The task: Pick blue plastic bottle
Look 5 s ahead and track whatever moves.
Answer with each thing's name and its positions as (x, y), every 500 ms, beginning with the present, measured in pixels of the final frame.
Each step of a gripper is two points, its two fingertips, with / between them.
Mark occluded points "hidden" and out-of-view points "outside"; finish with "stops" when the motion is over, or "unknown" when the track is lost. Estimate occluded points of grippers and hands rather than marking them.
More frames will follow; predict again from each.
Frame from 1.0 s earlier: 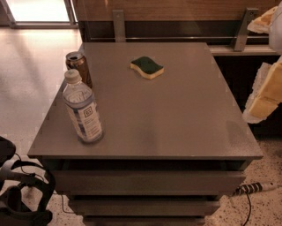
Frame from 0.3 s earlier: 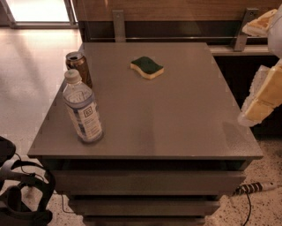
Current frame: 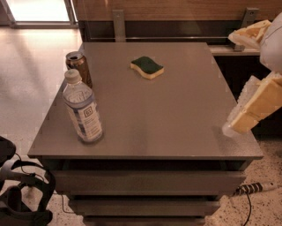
robot gripper: (226, 132)/(230, 37) (186, 133)/(195, 42) (145, 127)/(158, 46) (124, 129)/(136, 53) (99, 135)/(111, 57) (98, 132)/(111, 57) (97, 124)/(113, 60) (94, 127)/(112, 66) (89, 133)/(107, 72) (83, 129)/(99, 80) (81, 114)/(90, 90)

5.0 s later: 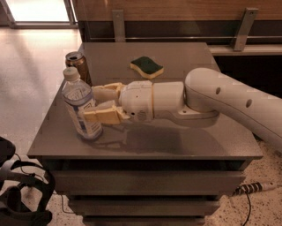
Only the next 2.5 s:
clear plastic bottle with blue label: (82, 108) (80, 108) (79, 108) (78, 107) (77, 106) (64, 129)
robot gripper: (81, 114)/(90, 90) (79, 114)/(88, 90) (78, 114)/(87, 90) (77, 114)/(85, 90) (75, 113)/(83, 90) (77, 133)/(92, 78)

